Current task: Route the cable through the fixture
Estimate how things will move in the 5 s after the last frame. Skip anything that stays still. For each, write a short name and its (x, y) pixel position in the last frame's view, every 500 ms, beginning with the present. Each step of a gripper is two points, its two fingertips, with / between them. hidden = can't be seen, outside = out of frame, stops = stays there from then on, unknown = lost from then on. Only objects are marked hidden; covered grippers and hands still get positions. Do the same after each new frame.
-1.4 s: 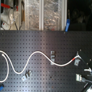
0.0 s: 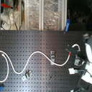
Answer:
robot's right gripper: (81, 59)/(82, 58) (76, 59)/(76, 58) (77, 55)/(77, 54) (74, 57)/(74, 56) (75, 60)/(75, 59) (77, 59)/(78, 58) (76, 56)/(77, 55) (76, 55)/(77, 55) (75, 56)/(76, 55) (74, 56)/(75, 55) (74, 54)/(74, 54)

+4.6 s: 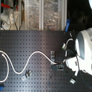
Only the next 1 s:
robot's right gripper: (74, 56)/(75, 55) (73, 54)/(74, 54) (69, 54)/(70, 54)

